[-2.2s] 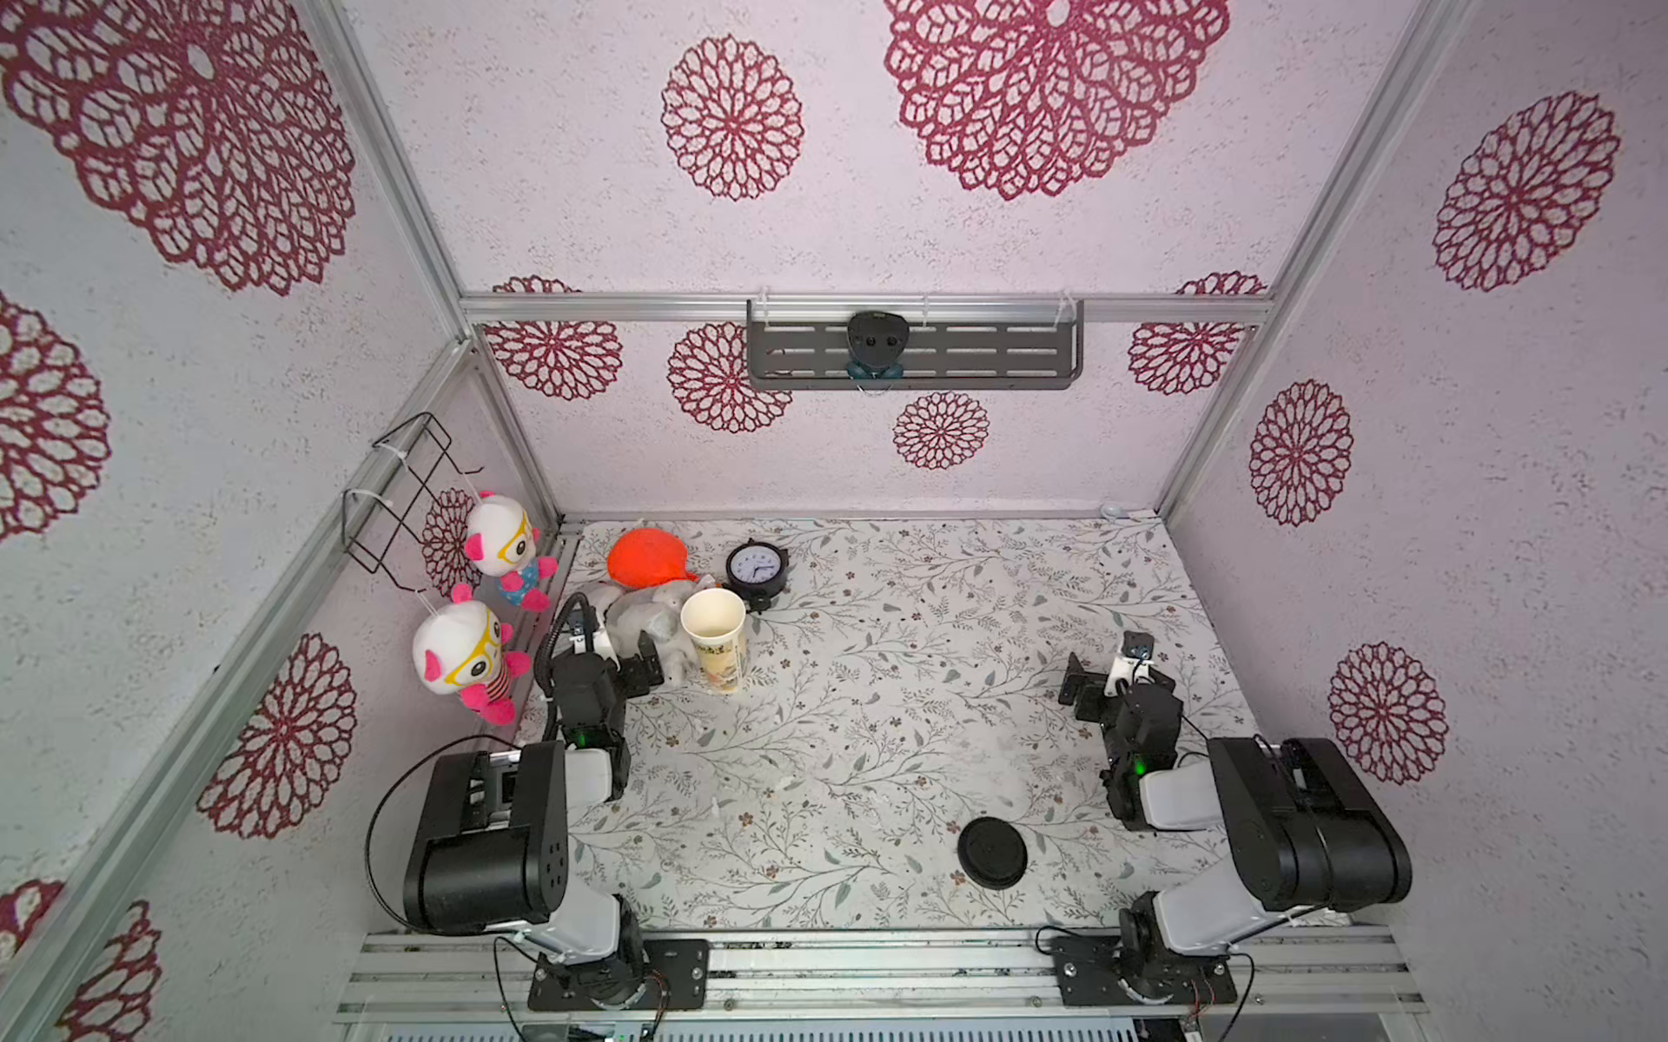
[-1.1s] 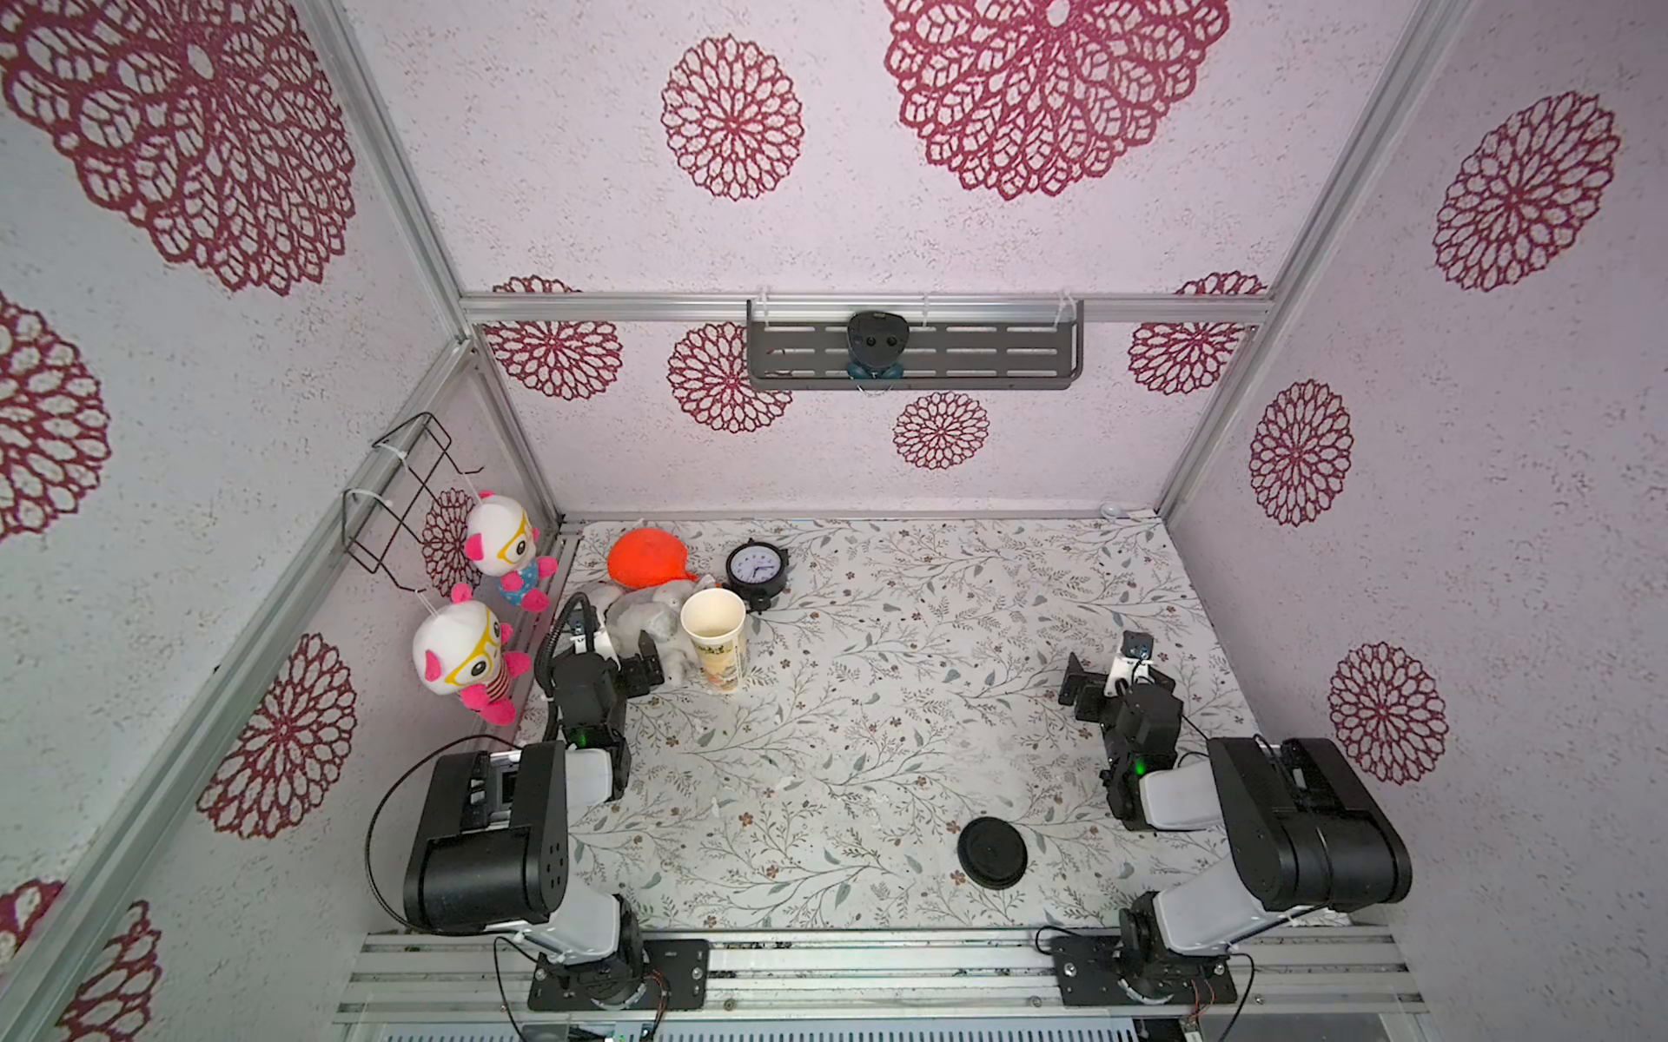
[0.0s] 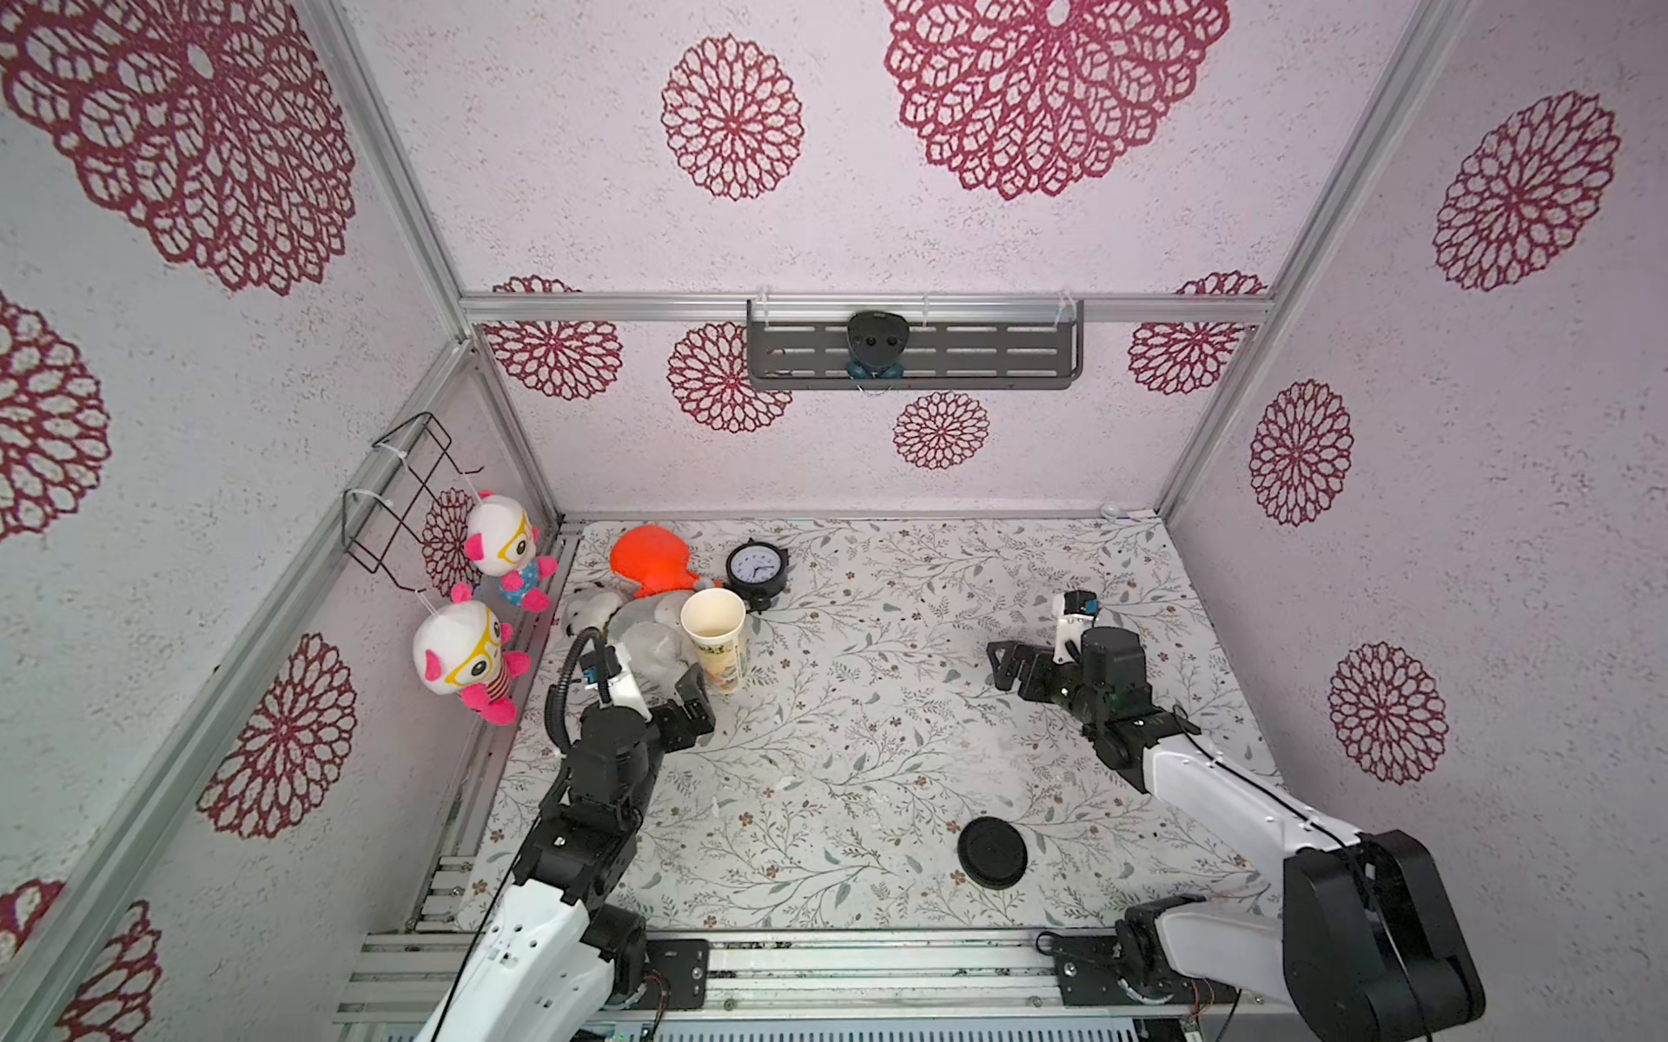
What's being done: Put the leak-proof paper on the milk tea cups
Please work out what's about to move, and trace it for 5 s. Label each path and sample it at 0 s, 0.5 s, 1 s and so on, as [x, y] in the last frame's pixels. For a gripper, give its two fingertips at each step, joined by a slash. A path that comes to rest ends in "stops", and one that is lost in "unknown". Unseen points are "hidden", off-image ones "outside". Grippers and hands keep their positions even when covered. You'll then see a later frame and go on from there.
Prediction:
robot's left gripper: [634, 687]/[699, 668] [664, 684]/[732, 673] [680, 670]/[747, 661] [685, 655]/[751, 648] [691, 639]/[758, 633] [696, 633]/[750, 629] [711, 626]/[757, 624] [700, 626]/[761, 626] [689, 640]/[757, 640] [687, 634]/[754, 631] [687, 621]/[747, 619]
robot's right gripper: [991, 646]/[1046, 653] [996, 648]/[1052, 656] [990, 649]/[1044, 655] [985, 647]/[1037, 652] [984, 649]/[1036, 654] [985, 664]/[1037, 669] [997, 695]/[1054, 705] [996, 725]/[1057, 734] [993, 721]/[1053, 730] stops

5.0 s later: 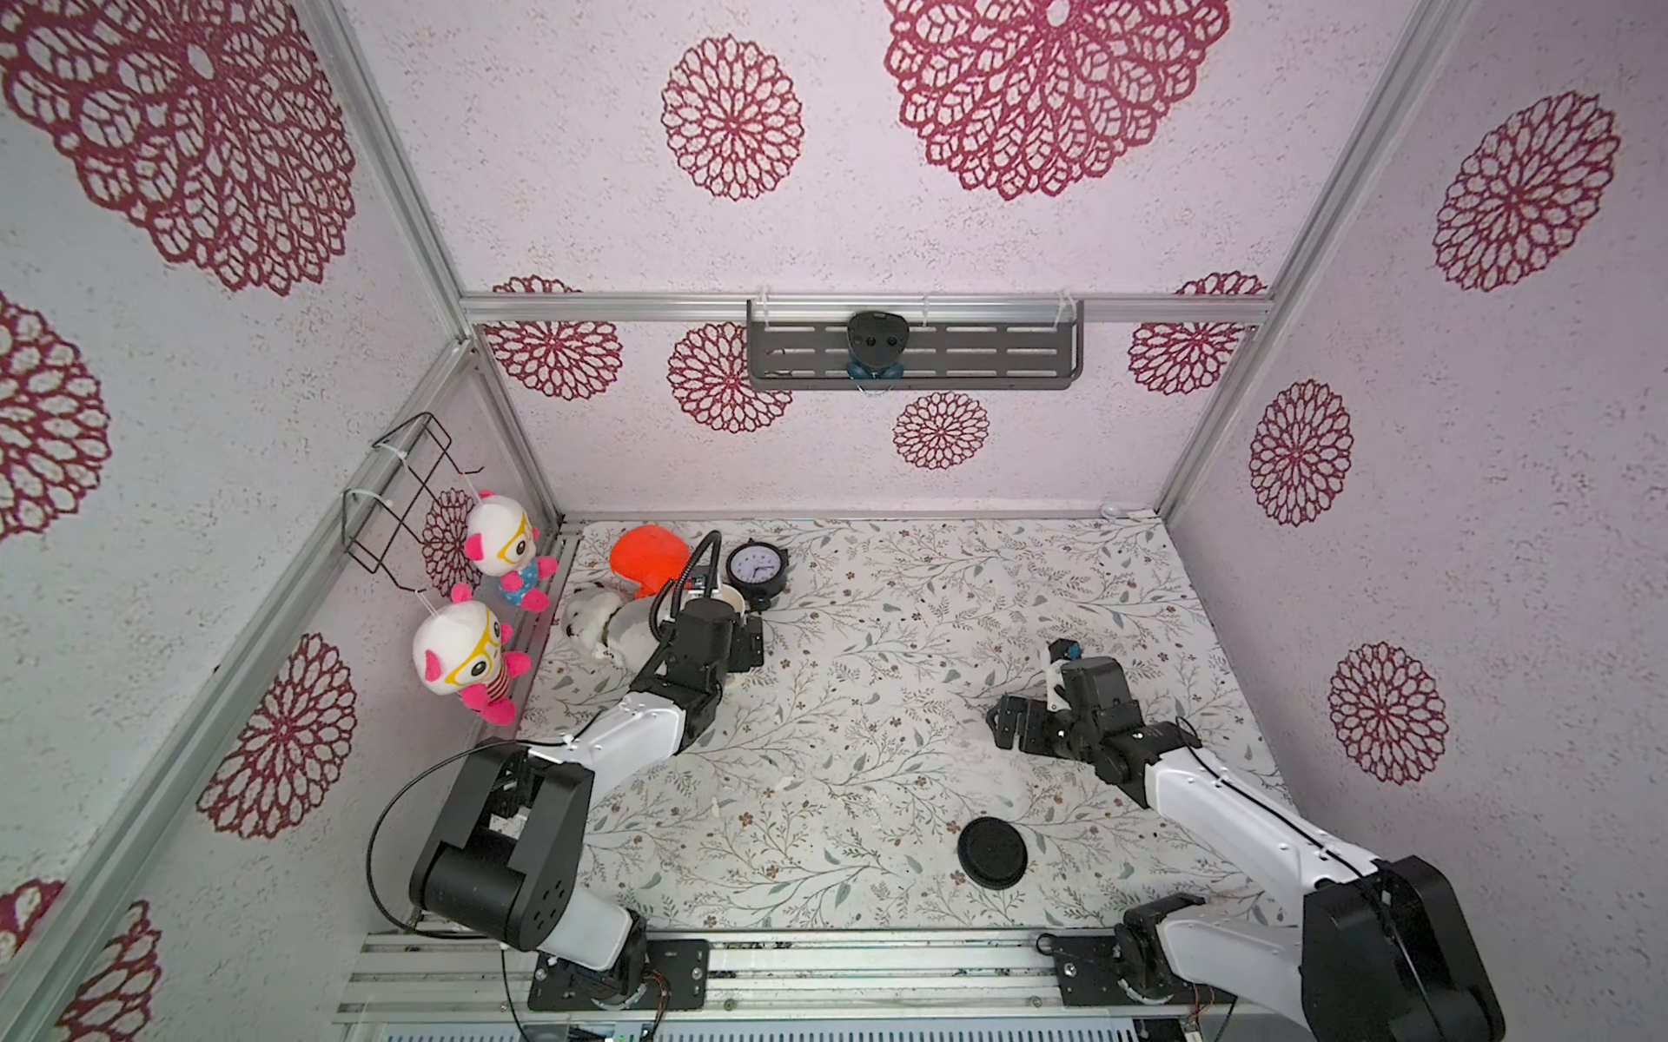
paper milk tea cup: [722, 633] [761, 633] [811, 653] [873, 696] [903, 704] [919, 711] stops
translucent leak-proof paper: [996, 771] [996, 771] [996, 771] [996, 771] [996, 771] [996, 771] [996, 767] [1002, 736] [1005, 674] [955, 653] [921, 640]
robot's left gripper: [687, 621]/[748, 619] [706, 614]/[750, 614] [800, 639]/[847, 656] [851, 680]/[894, 702] [891, 686]/[935, 710] [889, 682]/[951, 715] [889, 669]/[953, 701] [895, 648]/[962, 681] [881, 620]/[952, 652] [851, 635]/[900, 648] [868, 644]/[898, 648]
robot's right gripper: [988, 716]/[1047, 725] [995, 729]/[1055, 738] [986, 756]/[1039, 760] [990, 745]/[1018, 746] [1003, 747]/[1016, 748] [1014, 741]/[1017, 741] [1012, 735]/[1014, 736] [1017, 721]/[1019, 721] [1021, 656]/[1023, 656] [961, 619]/[963, 619] [943, 627]/[943, 627]

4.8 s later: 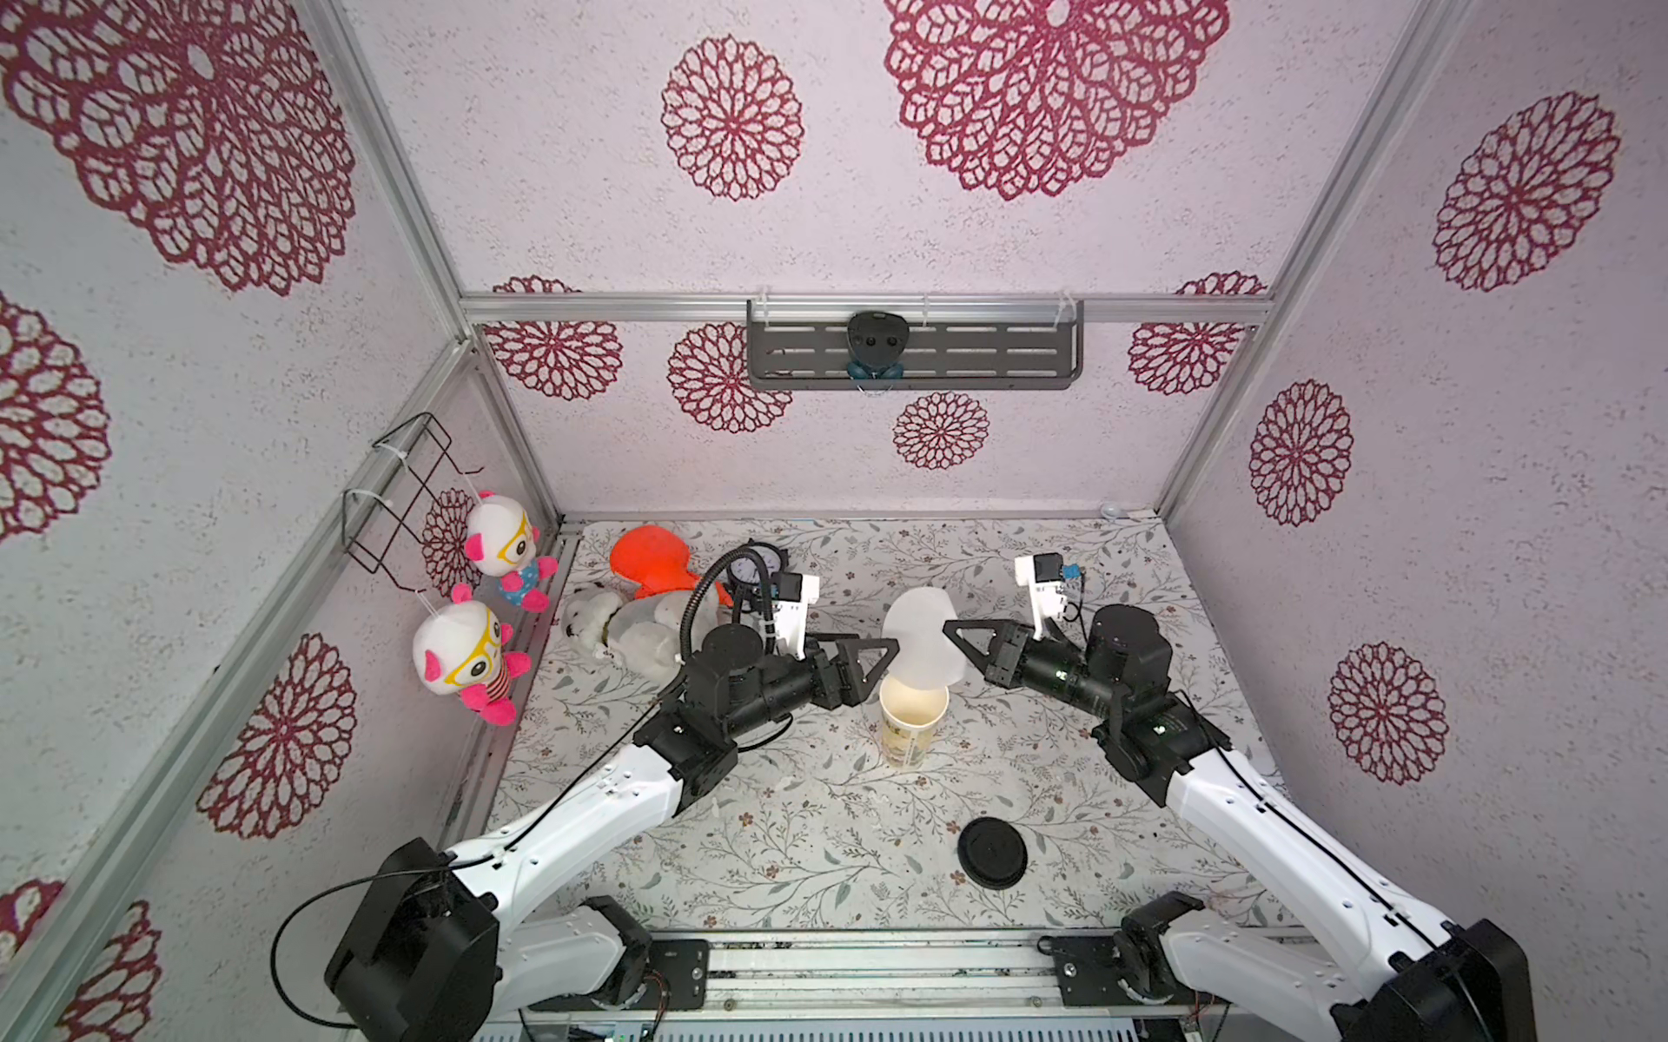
translucent leak-proof paper: [923, 638] [917, 642] [912, 646] [902, 656] [904, 651] [917, 669] [941, 659] [930, 685] [915, 683] stops
robot's left gripper: [860, 639]/[897, 645] [879, 642]/[899, 645] [882, 652]/[883, 652] [882, 667]/[883, 667] [898, 634]/[900, 634] [922, 641]/[923, 641] [935, 639]/[936, 639] [916, 680]/[917, 679] [895, 679]/[896, 678] [885, 687]/[886, 687] [877, 688]/[879, 687]
robot's right gripper: [946, 624]/[947, 624] [940, 625]/[940, 625] [939, 637]/[939, 637] [954, 658]/[969, 660] [960, 665]/[983, 667] [960, 662]/[996, 665] [963, 665]/[1006, 669] [955, 666]/[1003, 670] [940, 681]/[989, 683] stops

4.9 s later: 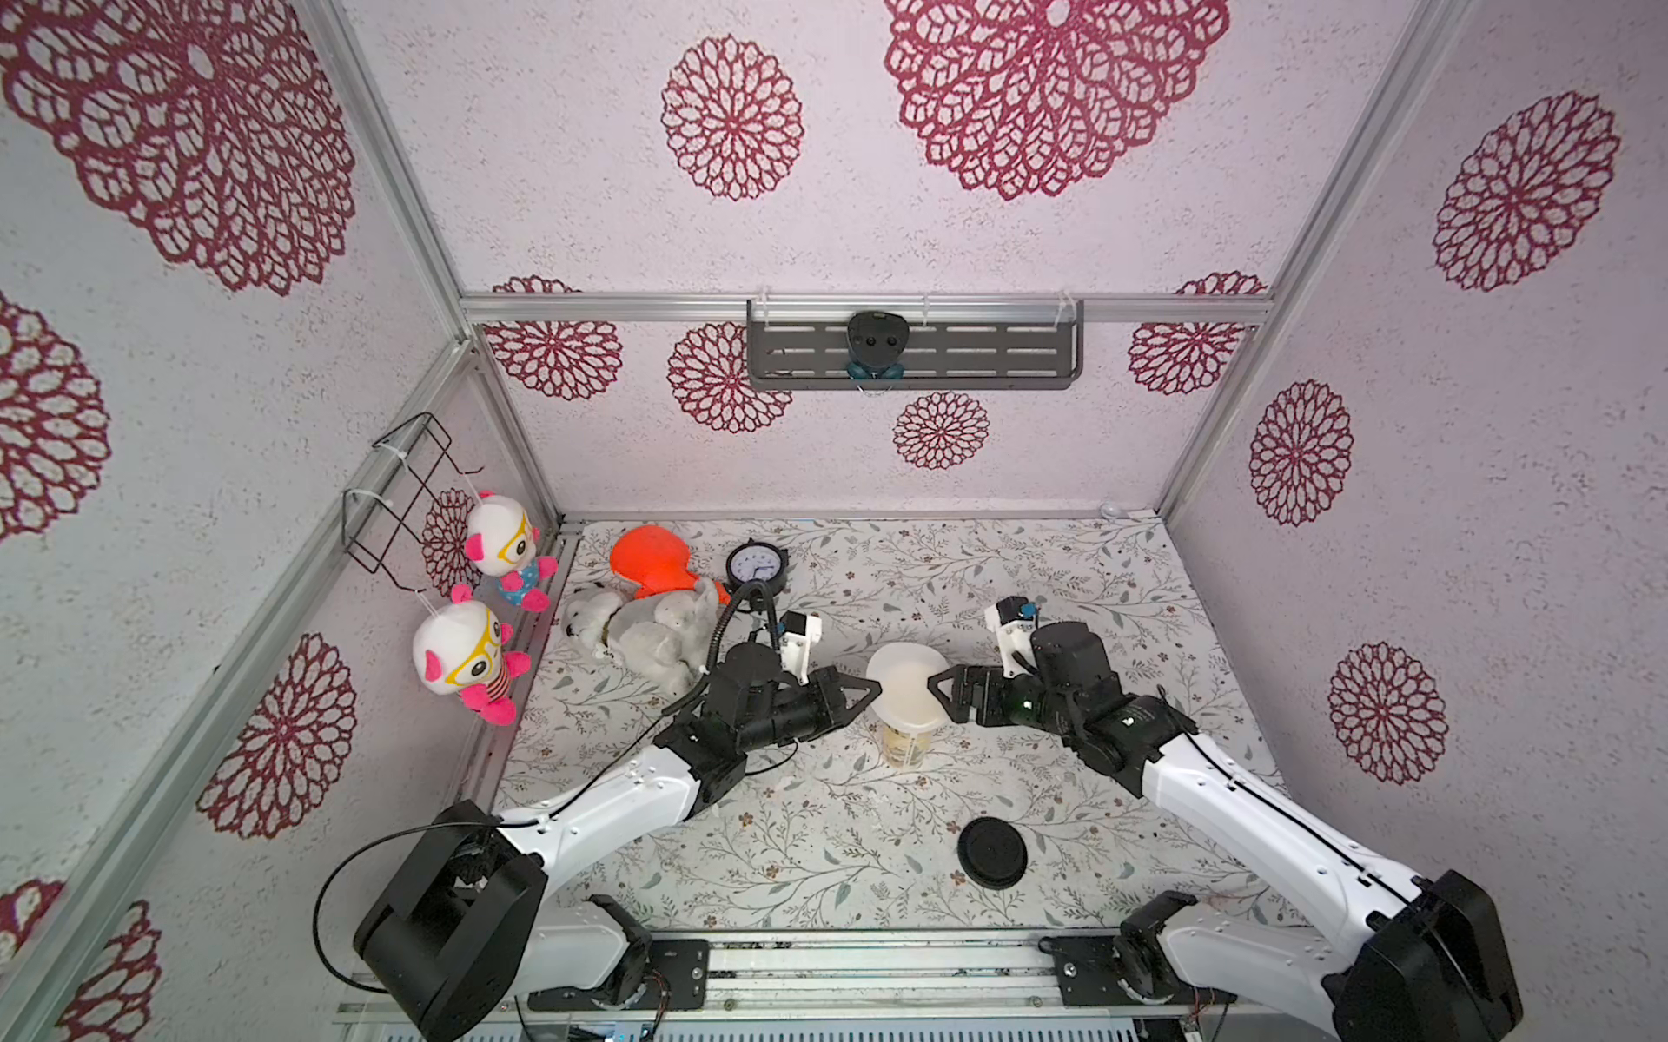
black round cup lid: [990, 852] [990, 852] [990, 852] [990, 852] [990, 852] [990, 852] [990, 852] [990, 852] [989, 852] [990, 847] [998, 811]
robot's left gripper: [877, 688]/[879, 687] [876, 695]/[879, 694] [868, 700]/[885, 690] [854, 692]/[876, 680] [803, 694]/[840, 679] [764, 707]/[810, 690] [761, 713]/[806, 696] stops
robot's right gripper: [929, 683]/[977, 681] [931, 689]/[980, 687] [932, 689]/[982, 687] [931, 674]/[982, 671] [981, 715]/[1036, 717] [975, 834]/[1027, 835] [959, 837]/[1016, 835] [962, 839]/[1018, 836] [960, 847]/[1014, 840] [962, 848]/[1013, 838] [969, 814]/[1021, 805]

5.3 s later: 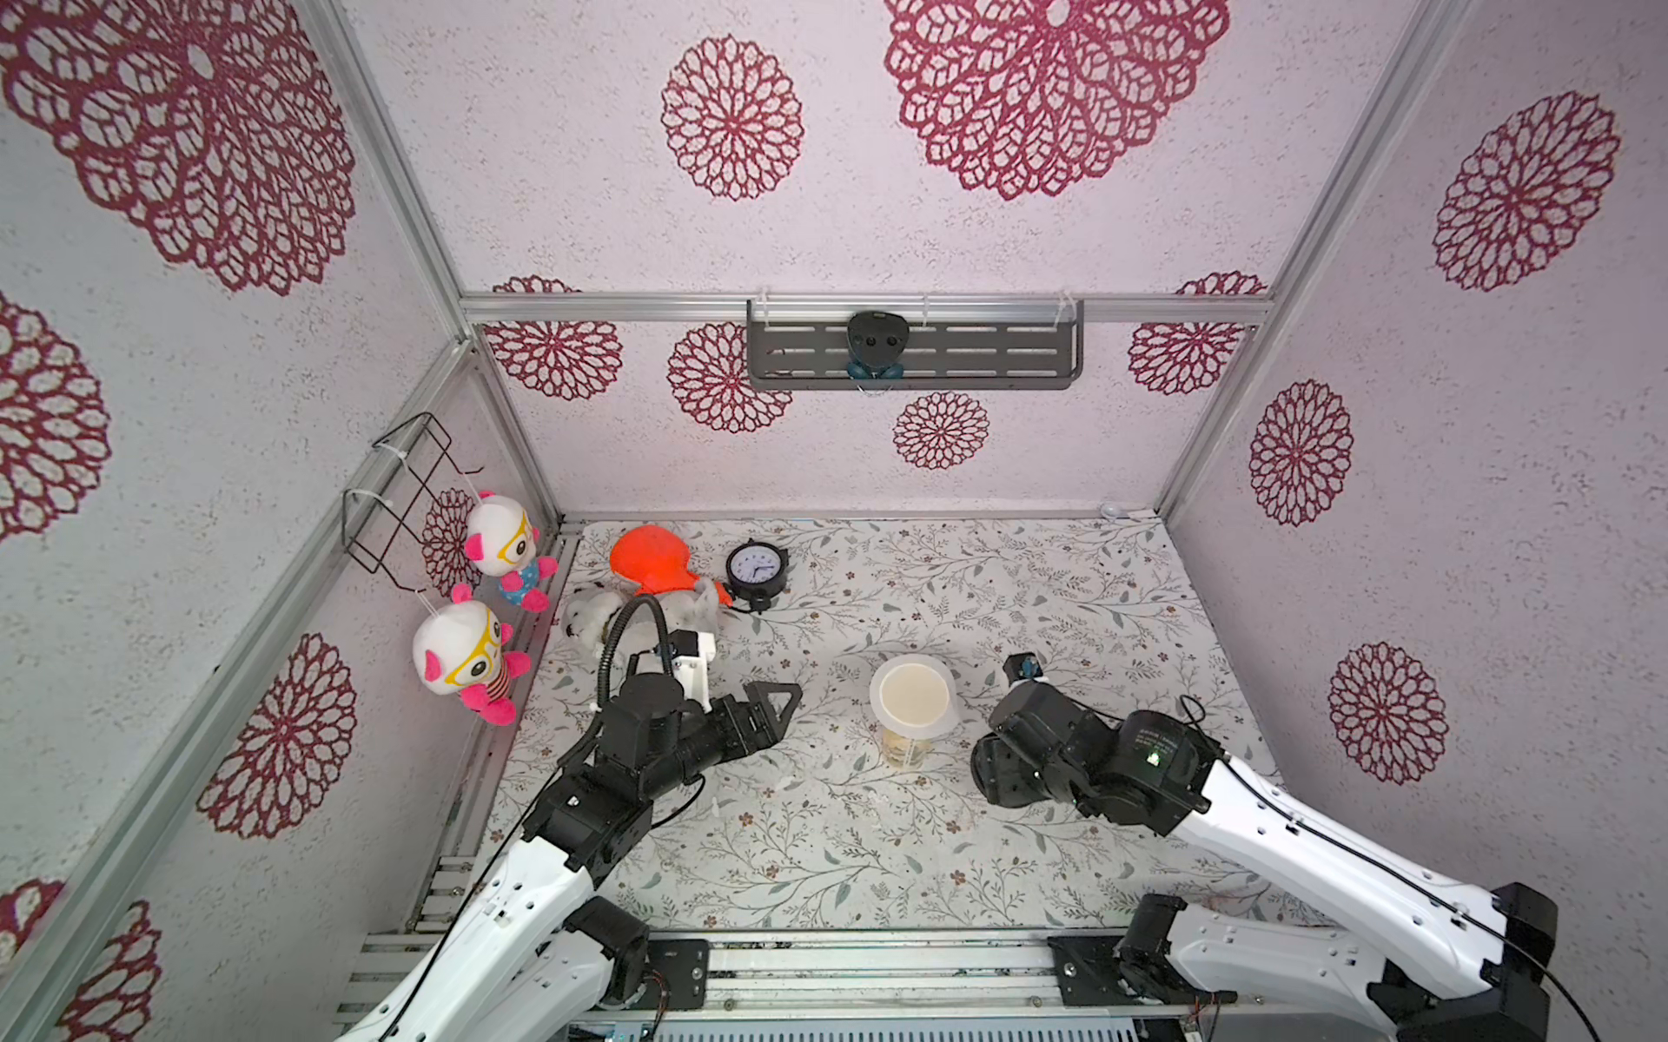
black round cup lid: [1006, 768] [948, 713] [922, 691] stops
robot's left gripper: [752, 707]/[799, 690] [764, 687]/[811, 671] [770, 677]/[818, 661] [777, 674]/[825, 659] [792, 672]/[839, 656] [810, 662]/[854, 646] [841, 662]/[886, 650] [859, 676]/[904, 667] [867, 677]/[903, 669] stops
robot's right gripper: [980, 762]/[1035, 752] [911, 700]/[961, 680] [898, 688]/[946, 667] [892, 693]/[938, 671] [887, 689]/[933, 668] [889, 692]/[934, 671] [887, 696]/[929, 672] [886, 697]/[927, 671] [890, 693]/[930, 667] stops

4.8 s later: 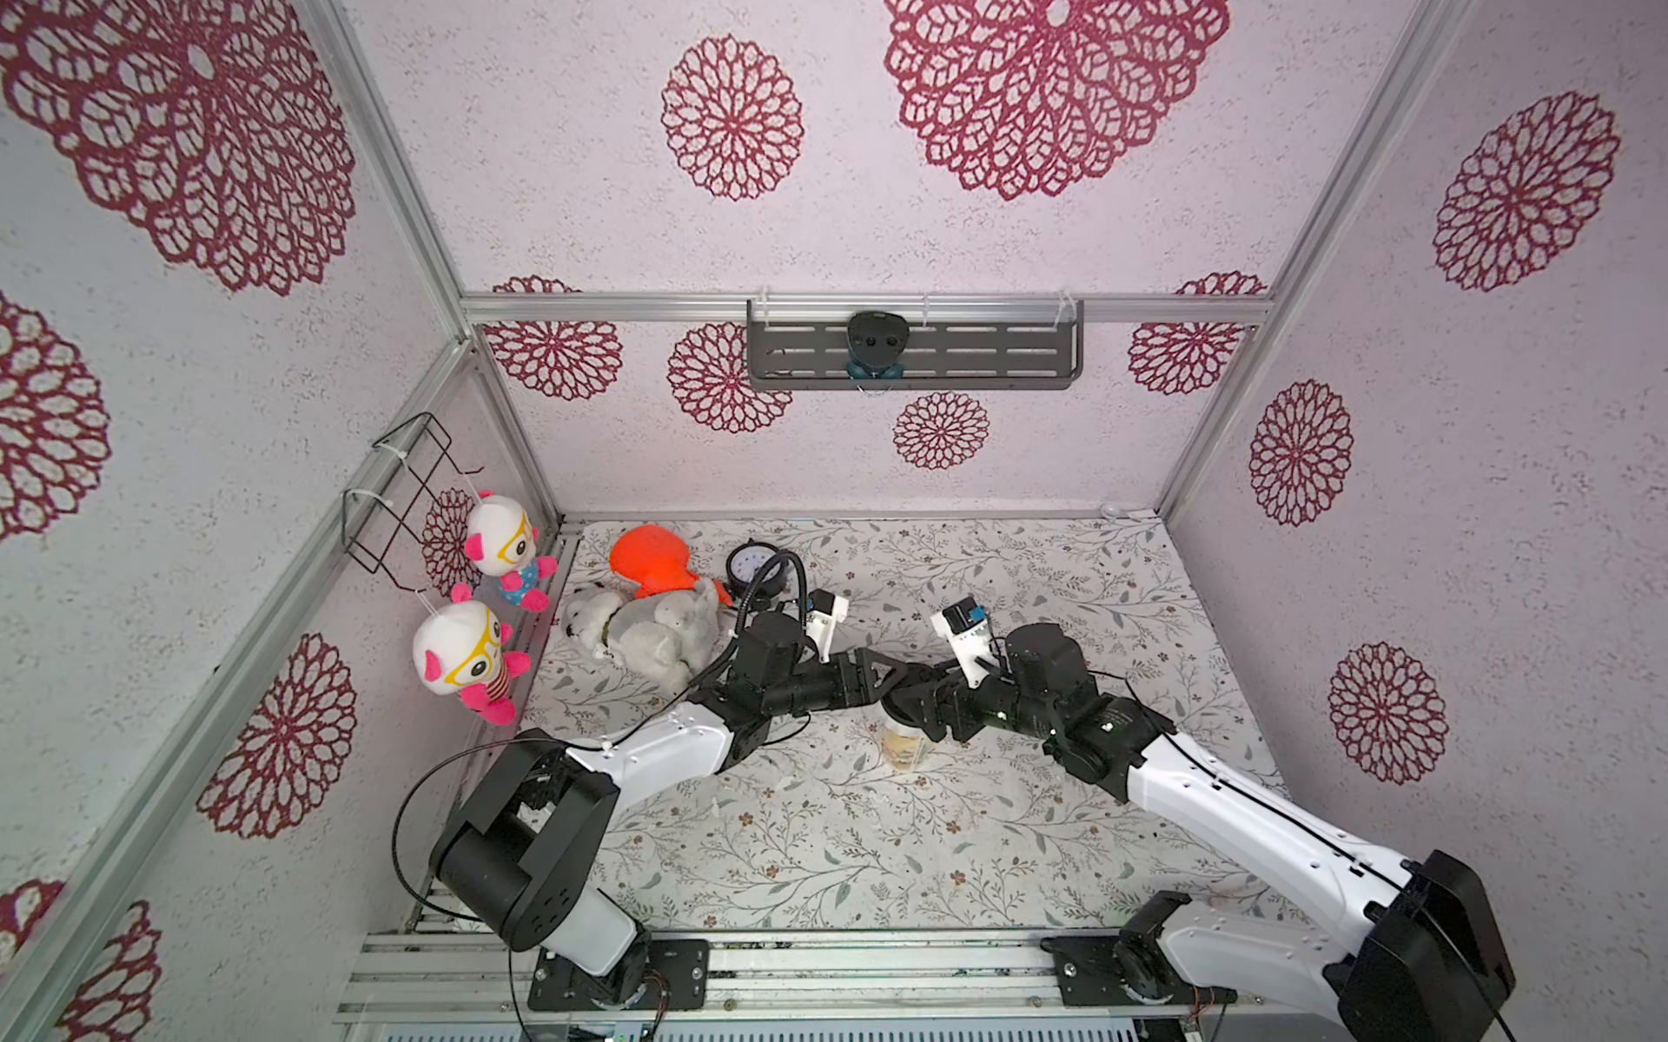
robot's right gripper: [897, 695]/[937, 670] [919, 685]/[961, 678] [926, 690]/[956, 687] [932, 682]/[955, 681] [920, 665]/[944, 664] [921, 652]/[953, 648] [938, 656]/[973, 654] [969, 672]/[1006, 676] [969, 658]/[1004, 663] [947, 655]/[985, 657] [951, 661]/[990, 663]

